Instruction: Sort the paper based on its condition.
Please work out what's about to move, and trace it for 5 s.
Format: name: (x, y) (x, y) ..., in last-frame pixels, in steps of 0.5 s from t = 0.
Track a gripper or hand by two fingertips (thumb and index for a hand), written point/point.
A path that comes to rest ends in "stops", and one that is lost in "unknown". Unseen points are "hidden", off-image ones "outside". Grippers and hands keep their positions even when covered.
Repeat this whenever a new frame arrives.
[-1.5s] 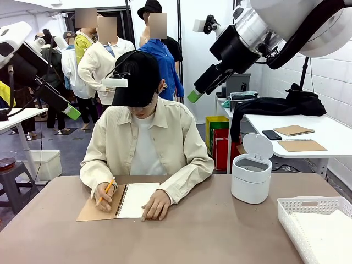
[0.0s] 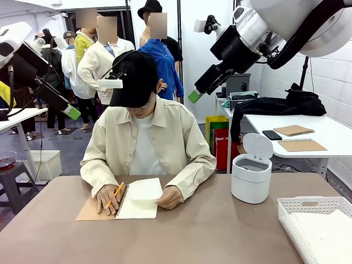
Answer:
white notebook sheet: (144, 190) (138, 189) (132, 187) (125, 188) (127, 185) (176, 159) (188, 157) (195, 157) (194, 158) (194, 159) (194, 161)
orange pencil: (114, 195) (110, 190) (106, 185) (105, 187) (105, 184) (107, 184) (108, 185) (112, 185) (121, 184) (129, 182) (132, 184)
hand on the left: (118, 206)/(114, 213) (116, 197)/(111, 204) (113, 189)/(107, 195) (111, 189)/(106, 196) (111, 188)/(104, 195) (114, 186)/(106, 192) (116, 189)/(108, 194) (120, 190)/(113, 195) (127, 188)/(122, 193) (134, 186)/(132, 191) (136, 188)/(134, 193)
hand on the right: (156, 201)/(157, 203) (152, 190)/(152, 197) (148, 179)/(146, 190) (145, 178)/(147, 188) (140, 180)/(143, 187) (181, 164)/(178, 170) (186, 163)/(183, 169) (190, 162)/(186, 168) stops
robot's right gripper: (207, 94)/(191, 100) (208, 97)/(194, 103) (209, 97)/(194, 103) (209, 97)/(194, 103) (209, 97)/(194, 103) (209, 97)/(194, 103) (209, 97)/(194, 103) (209, 97)/(194, 103) (209, 97)/(194, 103) (231, 115)/(210, 116) (241, 142)/(216, 133)

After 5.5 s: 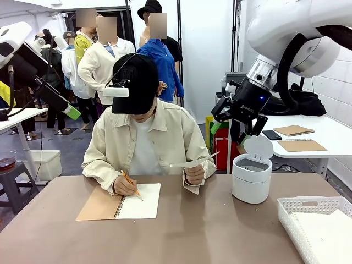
white notebook sheet: (194, 162) (195, 162) (195, 162) (195, 162) (195, 162) (196, 161) (197, 162) (199, 163) (209, 161) (234, 145) (262, 136)
hand on the right: (190, 164)/(185, 170) (190, 164)/(185, 170) (190, 164)/(185, 170) (190, 164)/(186, 170) (190, 164)/(186, 169) (190, 163)/(186, 169) (190, 163)/(186, 170) (189, 164)/(186, 171) (187, 166)/(185, 174) (177, 175)/(175, 180) (161, 192)/(162, 197)
robot's right gripper: (238, 145)/(213, 134) (229, 159)/(206, 143) (219, 167)/(199, 147) (212, 171)/(194, 149) (209, 175)/(193, 155) (202, 171)/(195, 162) (198, 166)/(198, 166) (199, 166)/(199, 166) (203, 157)/(203, 157) (226, 141)/(226, 141) (260, 132)/(260, 132)

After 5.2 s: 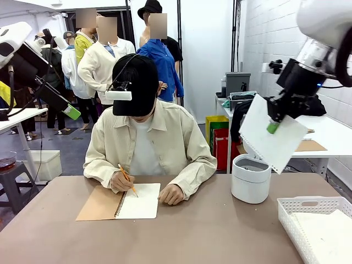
white notebook sheet: (273, 134) (303, 159) (327, 181) (329, 189) (331, 196) (334, 212) (321, 222) (315, 225) (315, 228) (325, 230) (329, 234)
orange pencil: (128, 180) (129, 180) (129, 180) (128, 181) (126, 182) (123, 181) (125, 180) (111, 187) (101, 193) (105, 195) (106, 195)
hand on the left: (133, 184)/(130, 189) (134, 184)/(132, 188) (135, 184)/(132, 188) (133, 185)/(130, 189) (131, 186)/(129, 190) (129, 185)/(125, 190) (130, 185)/(127, 189) (116, 193)/(114, 199) (106, 200)/(105, 208) (110, 202)/(108, 210) (112, 202)/(109, 211)
hand on the right: (159, 197)/(160, 202) (159, 197)/(160, 202) (158, 197)/(160, 202) (158, 197)/(160, 202) (158, 197)/(160, 202) (158, 197)/(160, 202) (158, 197)/(160, 202) (151, 203)/(151, 213) (145, 208)/(144, 220) (144, 209)/(144, 215) (148, 205)/(146, 210)
robot's right gripper: (272, 133)/(272, 133) (313, 155)/(313, 155) (324, 176)/(324, 176) (323, 173)/(323, 173) (330, 193)/(330, 193) (334, 211)/(334, 211) (318, 218)/(318, 218) (311, 227)/(311, 227) (311, 227)/(311, 227) (337, 225)/(318, 224) outside/(326, 214)

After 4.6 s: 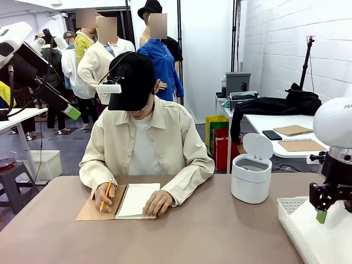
white notebook sheet: (139, 200) (140, 198) (140, 199) (140, 198) (140, 197) (141, 196) (142, 193) (144, 189) (146, 188) (149, 187) (143, 182)
orange pencil: (106, 196) (107, 195) (107, 195) (110, 197) (112, 198) (113, 198) (113, 198) (112, 198) (111, 196) (110, 193) (113, 185)
hand on the left: (111, 203)/(108, 211) (112, 202)/(109, 211) (113, 202)/(111, 211) (116, 204)/(113, 212) (118, 205)/(113, 214) (118, 206)/(113, 214) (118, 206)/(113, 214) (118, 205)/(113, 213) (116, 202)/(112, 210) (115, 200)/(111, 207) (121, 189)/(117, 196)
hand on the right: (144, 209)/(144, 215) (149, 203)/(147, 209) (142, 208)/(141, 215) (143, 204)/(145, 208) (145, 198)/(148, 204) (148, 193)/(152, 201) (152, 190)/(157, 197) (156, 188)/(157, 198) (158, 189)/(159, 199) (161, 189)/(161, 199) (159, 178)/(157, 189)
robot's right gripper: (344, 225)/(321, 223) outside/(328, 211) outside/(337, 188) outside/(328, 174) outside/(328, 176) (303, 151)/(276, 157) (246, 117)/(225, 119) (223, 95)/(206, 96) (217, 92)/(200, 95) stops

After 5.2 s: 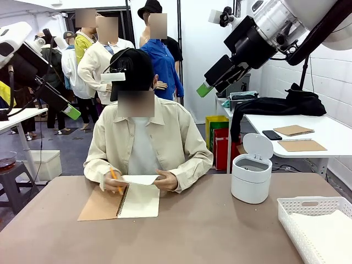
white notebook sheet: (139, 179) (127, 179) (172, 164) (185, 163) (199, 161) (203, 160) (206, 162) (207, 162) stops
orange pencil: (116, 180) (106, 179) (105, 193) (104, 192) (103, 191) (106, 190) (106, 189) (121, 186) (133, 187) (142, 194) (145, 194)
hand on the left: (126, 182)/(121, 189) (112, 181)/(108, 188) (111, 199)/(102, 202) (110, 198)/(102, 201) (109, 197)/(101, 200) (113, 196)/(105, 199) (113, 194)/(106, 198) (126, 189)/(122, 194) (137, 190)/(135, 195) (145, 197)/(143, 202) (149, 196)/(147, 202)
hand on the right: (157, 171)/(153, 183) (142, 180)/(146, 184) (175, 168)/(174, 173) (182, 166)/(179, 171) (188, 163)/(184, 169) (191, 161)/(186, 168) (192, 163)/(188, 169) stops
robot's right gripper: (217, 92)/(200, 94) (217, 92)/(200, 94) (217, 92)/(200, 94) (217, 92)/(200, 94) (217, 92)/(200, 94) (217, 92)/(200, 94) (220, 98)/(201, 94) (230, 117)/(206, 106) (242, 136)/(218, 123) (242, 137)/(218, 123) (239, 157)/(216, 142)

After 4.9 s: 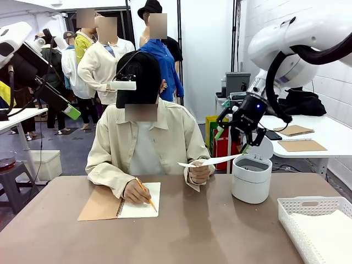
white notebook sheet: (210, 161) (210, 161) (210, 160) (210, 160) (211, 161) (211, 163) (225, 157) (252, 145) (283, 137) (296, 137) (302, 144)
orange pencil: (146, 195) (141, 190) (139, 194) (136, 195) (136, 193) (135, 192) (139, 188) (141, 188) (136, 188) stops
hand on the left: (150, 197)/(148, 202) (145, 193)/(143, 198) (143, 197)/(141, 202) (140, 197)/(137, 203) (139, 196)/(137, 201) (138, 194)/(136, 200) (143, 190)/(141, 195) (145, 190)/(142, 195) (140, 190)/(138, 195) stops
robot's right gripper: (240, 154)/(217, 140) (235, 163)/(213, 146) (228, 168)/(208, 149) (221, 169)/(209, 157) (215, 165)/(214, 164) (215, 164)/(215, 164) (217, 148)/(217, 148) (244, 138)/(244, 138) (280, 129)/(279, 129) (299, 134)/(298, 134) (293, 132)/(293, 132)

